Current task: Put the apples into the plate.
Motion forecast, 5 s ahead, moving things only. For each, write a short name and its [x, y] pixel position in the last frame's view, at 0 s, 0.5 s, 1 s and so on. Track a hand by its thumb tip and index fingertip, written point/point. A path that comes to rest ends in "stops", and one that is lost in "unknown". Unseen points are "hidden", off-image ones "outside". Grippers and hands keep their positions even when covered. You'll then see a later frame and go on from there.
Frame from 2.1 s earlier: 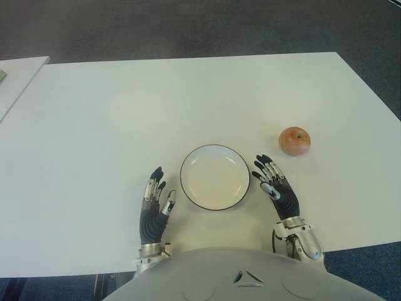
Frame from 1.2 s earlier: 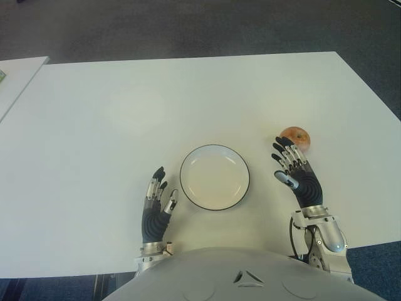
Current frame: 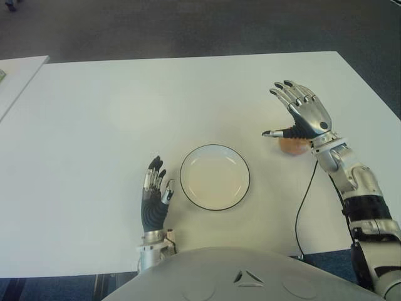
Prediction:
right robot hand: [263, 134]/[270, 90] [266, 131]/[275, 95] [268, 131]/[278, 99] [270, 130]/[280, 101] [274, 130]/[285, 100] [280, 129]/[290, 99] [282, 130]/[291, 99] [281, 134]/[289, 104] [280, 138]/[287, 108] [278, 141]/[285, 111] [275, 144]/[282, 116]

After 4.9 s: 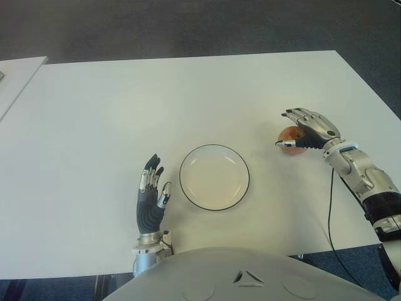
red-yellow apple: [294, 141] [294, 141] [293, 140] [293, 140] [293, 139] [293, 139] [294, 138] [294, 137] [294, 126] [293, 102] [274, 106]
left robot hand: [169, 183]/[156, 155] [167, 182]/[153, 155] [165, 183]/[152, 156] [163, 185]/[149, 158] [162, 185]/[148, 159] stops
right robot hand: [276, 144]/[282, 115] [273, 148]/[279, 121] [271, 147]/[279, 120] [271, 145]/[279, 117] [271, 146]/[280, 120] [272, 149]/[282, 124] [272, 148]/[284, 126] [272, 147]/[284, 126] [271, 138]/[284, 115] [269, 118]/[282, 90] [253, 126]/[261, 94]

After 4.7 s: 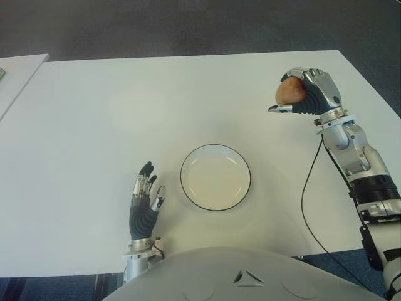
red-yellow apple: [293, 93] [262, 115] [233, 139] [216, 165] [217, 173] [219, 175] stops
right robot hand: [269, 110]/[281, 80] [243, 137]/[247, 104] [219, 166]/[215, 129] [209, 196]/[197, 156] [213, 203]/[199, 167] [215, 203]/[202, 169] [217, 204]/[204, 171] [217, 205]/[205, 172] [216, 206]/[205, 172] [216, 208]/[205, 172] [213, 190]/[206, 160]

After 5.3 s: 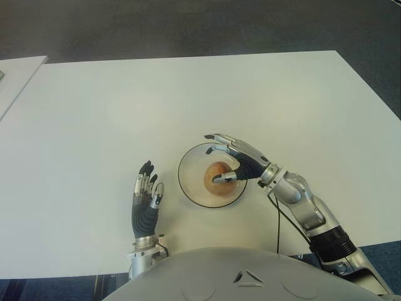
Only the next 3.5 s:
red-yellow apple: [220, 178] [209, 176] [199, 172] [202, 164] [208, 161] [210, 163] [204, 167] [198, 170]
right robot hand: [213, 180]/[207, 152] [220, 172]/[214, 136] [231, 162]/[225, 132] [260, 154]/[249, 133] [278, 153]/[266, 137] [280, 156]/[270, 139] [269, 158]/[265, 138] [264, 159]/[262, 137]

